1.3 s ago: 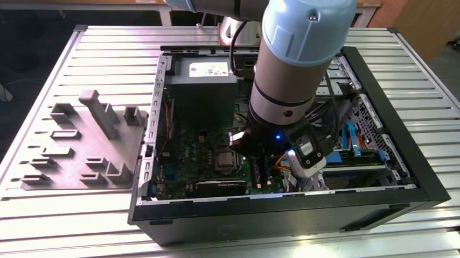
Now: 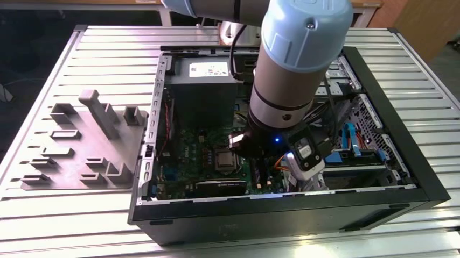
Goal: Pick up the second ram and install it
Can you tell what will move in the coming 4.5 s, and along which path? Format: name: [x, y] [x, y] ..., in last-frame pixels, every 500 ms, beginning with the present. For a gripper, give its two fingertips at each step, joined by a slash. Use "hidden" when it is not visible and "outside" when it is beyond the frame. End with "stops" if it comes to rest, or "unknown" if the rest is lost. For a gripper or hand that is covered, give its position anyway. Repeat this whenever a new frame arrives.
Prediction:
gripper: [255, 164]/[255, 164] [255, 165]/[255, 165] [255, 165]/[255, 165] [255, 165]/[255, 165] [255, 164]/[255, 164] [256, 161]/[256, 161] [256, 161]/[256, 161] [256, 156]/[255, 156] [254, 149]/[254, 149] [254, 147]/[254, 147]

